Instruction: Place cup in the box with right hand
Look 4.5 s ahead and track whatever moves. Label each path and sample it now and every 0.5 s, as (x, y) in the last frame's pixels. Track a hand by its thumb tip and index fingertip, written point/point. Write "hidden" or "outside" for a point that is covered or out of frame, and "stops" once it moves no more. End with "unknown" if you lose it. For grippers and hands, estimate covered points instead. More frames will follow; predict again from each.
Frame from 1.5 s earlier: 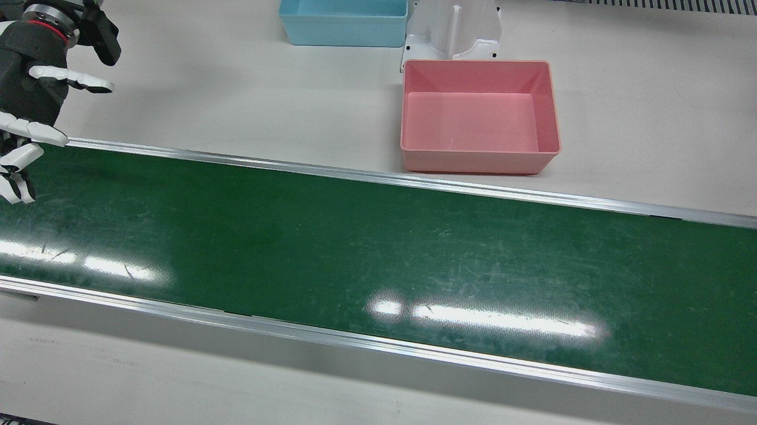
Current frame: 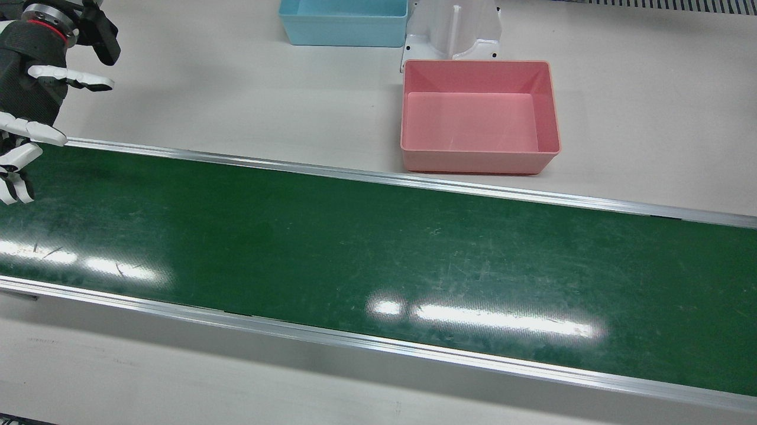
five-fingered robot hand: (112, 85)/(64, 142) (111, 88)/(65, 142) (112, 87)/(66, 142) (113, 85)/(66, 142) (113, 83)/(65, 142) (114, 83)/(65, 142) (114, 84)/(66, 143) (98, 108)/(70, 147) (107, 90)/(50, 159) (96, 48)/(36, 163)

